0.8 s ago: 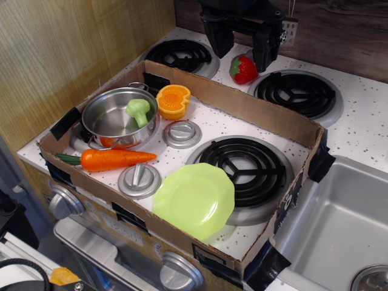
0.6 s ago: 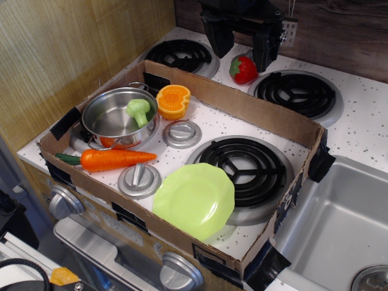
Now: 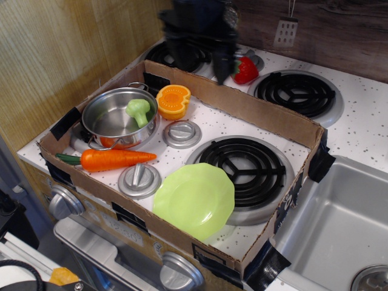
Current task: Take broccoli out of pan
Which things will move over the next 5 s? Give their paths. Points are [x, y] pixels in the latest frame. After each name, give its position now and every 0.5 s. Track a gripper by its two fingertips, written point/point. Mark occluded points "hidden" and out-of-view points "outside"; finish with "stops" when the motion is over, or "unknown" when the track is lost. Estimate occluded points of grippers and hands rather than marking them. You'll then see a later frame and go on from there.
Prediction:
green toy broccoli: [138, 112] [138, 112] [138, 112] [138, 112] [138, 112] [141, 112] [143, 112] [142, 101] [150, 73] [197, 61] [210, 82]
black robot gripper: [184, 69]/[221, 84] [151, 63]/[184, 81] [118, 68]/[150, 90] [108, 82]/[138, 103] [112, 96]/[141, 117] [121, 104]/[145, 122] [128, 106]/[145, 118] [128, 95]/[141, 104] [136, 65]/[151, 74] [183, 54]/[202, 61] [195, 73]/[220, 83]

